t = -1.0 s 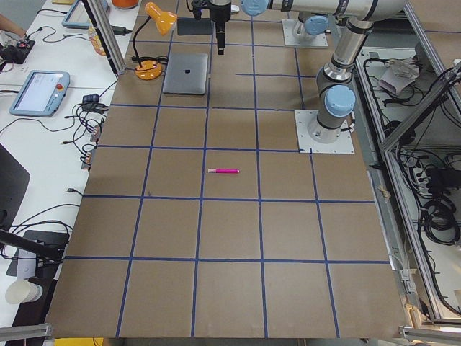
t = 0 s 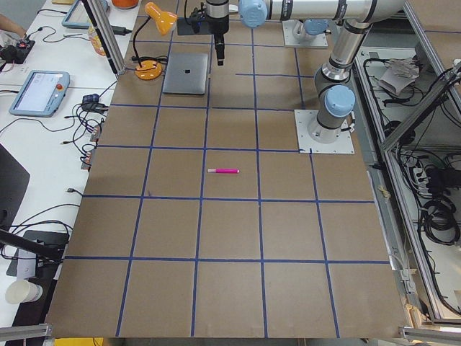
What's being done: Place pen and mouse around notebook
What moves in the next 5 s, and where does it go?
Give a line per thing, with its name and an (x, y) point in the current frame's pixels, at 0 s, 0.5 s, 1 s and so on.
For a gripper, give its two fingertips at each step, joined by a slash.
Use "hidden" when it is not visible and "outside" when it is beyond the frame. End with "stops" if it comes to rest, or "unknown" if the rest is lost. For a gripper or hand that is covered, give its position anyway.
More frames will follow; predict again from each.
pink pen: (223, 171) (223, 171) (223, 171) (223, 171) (223, 167) (222, 164) (222, 152) (223, 112) (226, 80) (230, 74) (230, 74)
white computer mouse: (230, 9) (230, 9) (230, 9) (230, 9) (230, 9) (230, 9) (230, 9) (230, 9) (230, 8) (228, 8) (215, 7)
right gripper: (220, 66)/(220, 60) (217, 116)/(217, 109) (216, 150)/(216, 143) (220, 176)/(220, 168) (221, 172)/(220, 165) (222, 167)/(220, 161) (223, 154)/(221, 150) (225, 112)/(222, 110) (228, 80)/(224, 79) (233, 73)/(228, 72) (235, 68)/(227, 65)
left gripper: outside outside outside outside outside outside (225, 10)/(225, 5) (227, 11)/(227, 6) (229, 12)/(229, 6) (226, 11)/(226, 5) (213, 11)/(213, 5)

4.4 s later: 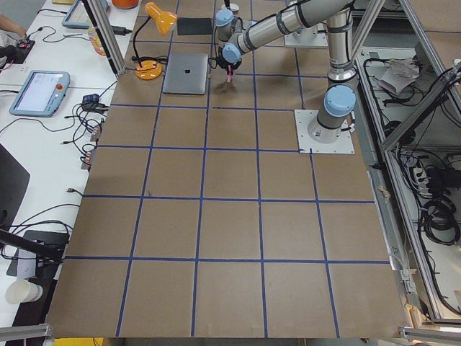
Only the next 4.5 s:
white computer mouse: (230, 8) (217, 7) (204, 7) (194, 8) (194, 15) (193, 21) stops
right gripper: (233, 74)/(228, 73) (234, 69)/(227, 66) (236, 64)/(226, 59) (236, 60)/(225, 53) (230, 56)/(223, 50) (224, 53)/(221, 47) (220, 51)/(220, 46) stops
left gripper: (228, 11)/(228, 5) (216, 11)/(216, 5) (203, 11)/(203, 5) (193, 11)/(193, 5) (192, 14)/(192, 8) (191, 16)/(191, 10) (190, 17)/(190, 12) outside outside outside

